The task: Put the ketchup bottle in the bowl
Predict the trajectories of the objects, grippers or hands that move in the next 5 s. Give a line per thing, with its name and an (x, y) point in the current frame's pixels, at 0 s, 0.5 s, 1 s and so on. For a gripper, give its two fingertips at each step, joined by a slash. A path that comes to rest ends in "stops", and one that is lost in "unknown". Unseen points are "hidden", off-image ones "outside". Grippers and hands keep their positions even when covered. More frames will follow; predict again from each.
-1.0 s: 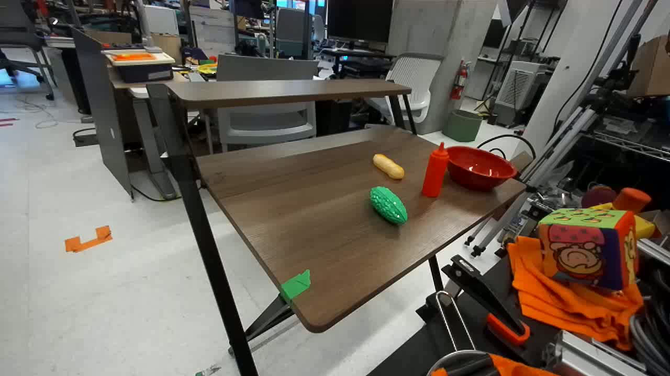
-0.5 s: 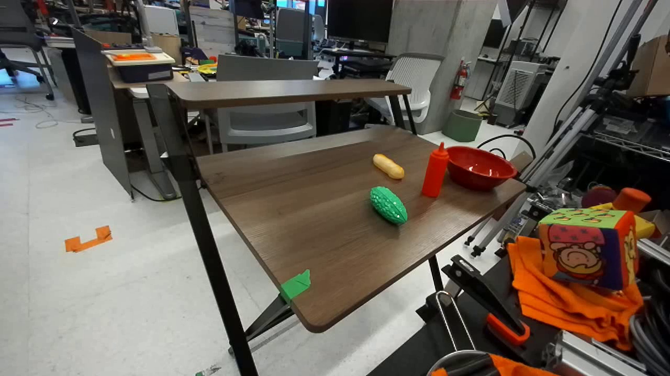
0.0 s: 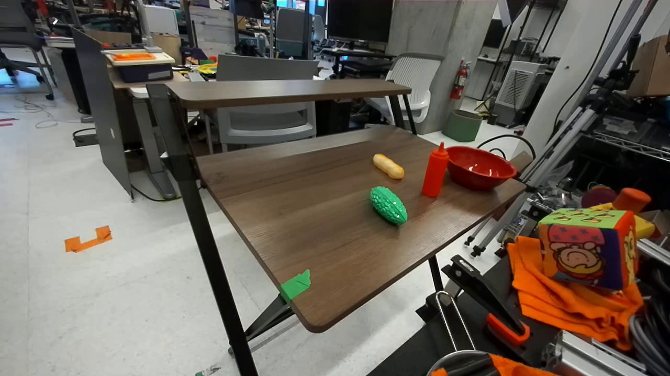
red ketchup bottle: (435, 172) (435, 172) (435, 172) (435, 172) (435, 172) (433, 172) (432, 171) (447, 151) (461, 131) (468, 128) (472, 136)
gripper: outside (524, 65)/(479, 71) (495, 111)/(454, 121) (476, 131)/(436, 143) (461, 146)/(422, 159) (449, 159)/(412, 173) (440, 169)/(424, 176) (446, 155)/(431, 161) (464, 129)/(447, 130) (481, 127)/(465, 126) (476, 141)/(460, 141)

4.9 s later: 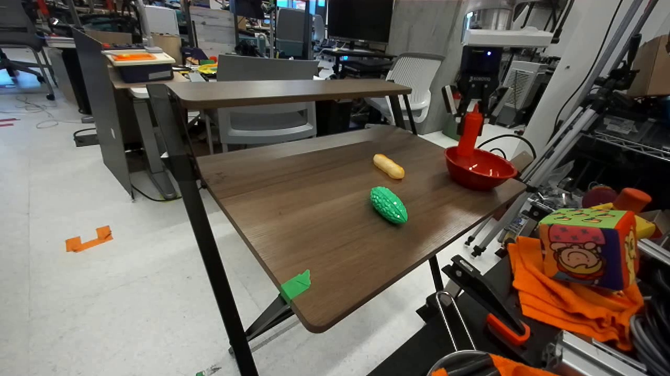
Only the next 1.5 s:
red ketchup bottle: (470, 134) (476, 144) (481, 154) (485, 161)
gripper: (477, 136)/(461, 136) (478, 150)/(463, 150) (487, 154)/(473, 156) (489, 159)/(478, 162)

